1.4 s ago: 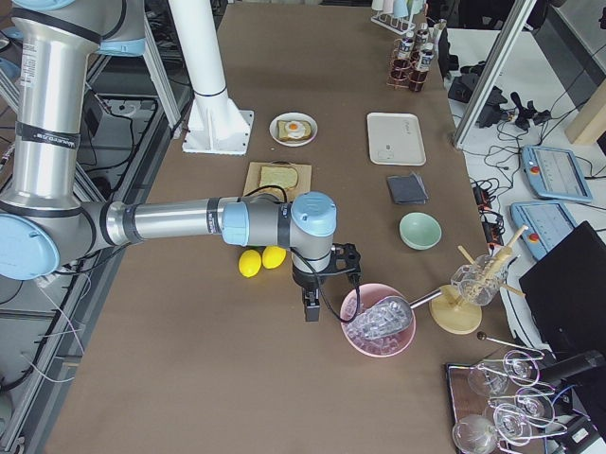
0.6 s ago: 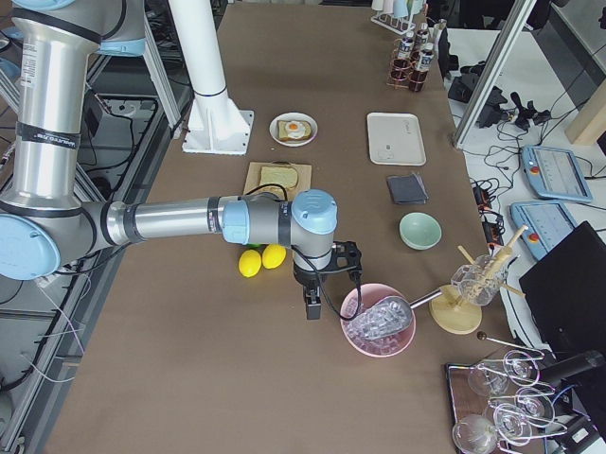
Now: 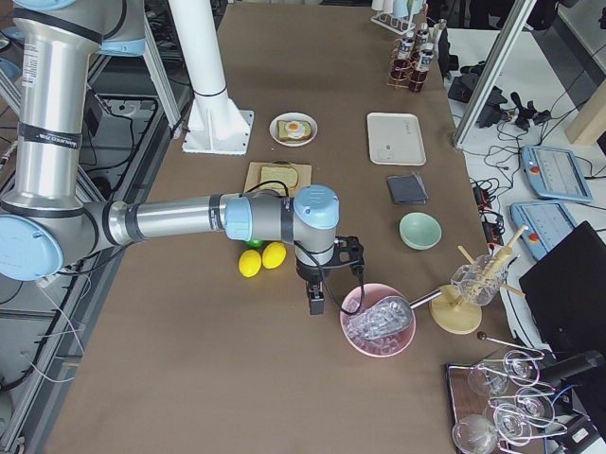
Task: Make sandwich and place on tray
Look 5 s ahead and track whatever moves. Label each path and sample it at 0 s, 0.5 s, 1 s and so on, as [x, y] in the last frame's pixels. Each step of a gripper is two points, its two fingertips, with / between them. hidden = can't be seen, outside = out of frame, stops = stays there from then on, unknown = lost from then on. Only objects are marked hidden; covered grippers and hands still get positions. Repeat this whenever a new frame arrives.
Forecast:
robot's right gripper: [310, 279]/[314, 311] [317, 259]/[322, 291] [320, 229]/[325, 258] [313, 200]/[314, 226] [302, 186]/[301, 210] [293, 173]/[291, 192] [285, 175]/[282, 190] [281, 179]/[279, 193] [280, 185]/[279, 190] [279, 178]/[278, 180] [284, 149]/[284, 150]

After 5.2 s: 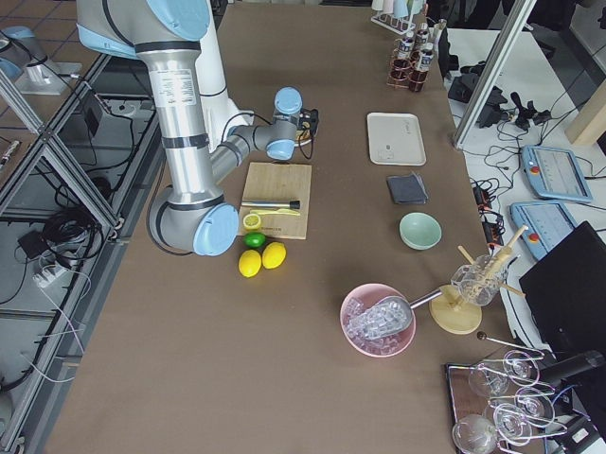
robot's left gripper: outside outside outside outside outside [321, 11]/[320, 15] [312, 50]/[312, 54] [301, 78]/[301, 85] [292, 98]/[292, 104] [287, 105]/[287, 109] [287, 107]/[286, 111]
robot's right gripper: [288, 133]/[288, 135] [290, 122]/[290, 124] [292, 129]/[292, 130] [295, 129]/[295, 131] [297, 122]/[298, 138] [312, 132]/[310, 154] [326, 153]/[322, 175] [323, 189]/[323, 213] [320, 206]/[320, 231] [317, 214]/[318, 240] [316, 216]/[317, 242]

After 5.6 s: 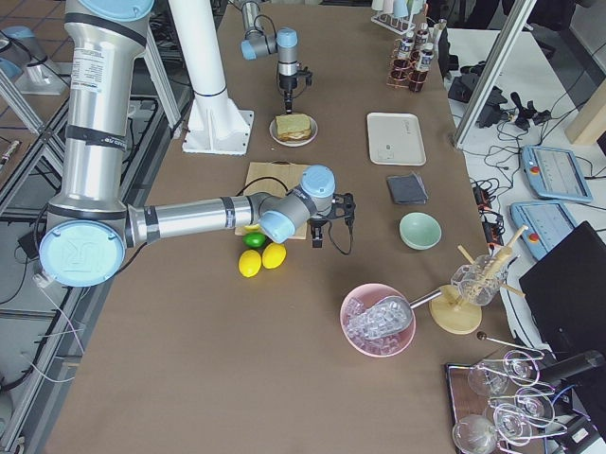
plain bread slice: [294, 123] [294, 123] [295, 124] [313, 124] [342, 124] [371, 124] [387, 126] [395, 128] stops
round white plate: [294, 130] [295, 130] [296, 130] [314, 130] [342, 130] [371, 130] [387, 131] [395, 134] stops
bread slice with fried egg: [294, 130] [295, 130] [296, 131] [314, 131] [343, 131] [372, 131] [388, 132] [396, 135] stops
robot's left gripper: [287, 109]/[287, 112] [287, 111]/[287, 112] [288, 111]/[288, 111] [302, 107]/[302, 107] [332, 105]/[333, 105] [366, 108]/[367, 108] [384, 114]/[384, 114] [389, 116]/[389, 116] [389, 108]/[392, 113] [374, 88]/[377, 94] [353, 63]/[353, 71]
robot's right gripper: [316, 217]/[316, 242] [316, 216]/[317, 242] [315, 216]/[316, 242] [315, 217]/[316, 243] [316, 217]/[317, 243] [316, 215]/[317, 241] [316, 215]/[317, 241] [315, 216]/[316, 242] [315, 215]/[317, 240] [318, 215]/[319, 241] [324, 232]/[327, 258]

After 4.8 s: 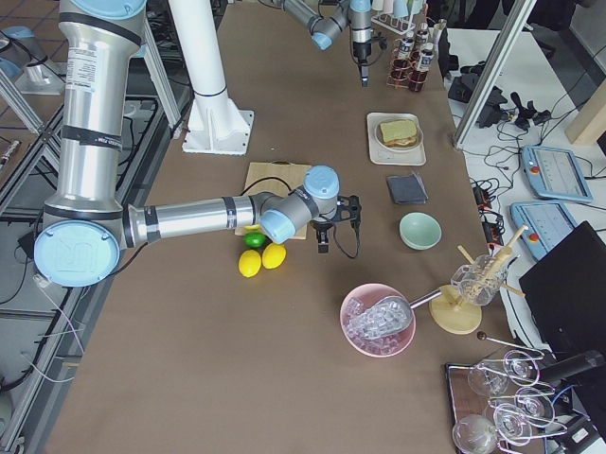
robot's left gripper: [360, 74]/[362, 81] [348, 45]/[344, 54] [341, 6]/[335, 15] outside outside stops
robot's right gripper: [322, 222]/[323, 248] [326, 248]/[332, 276] [329, 271]/[339, 299] [326, 288]/[335, 318] [325, 292]/[334, 322] [322, 294]/[329, 326] [321, 292]/[328, 324] stops

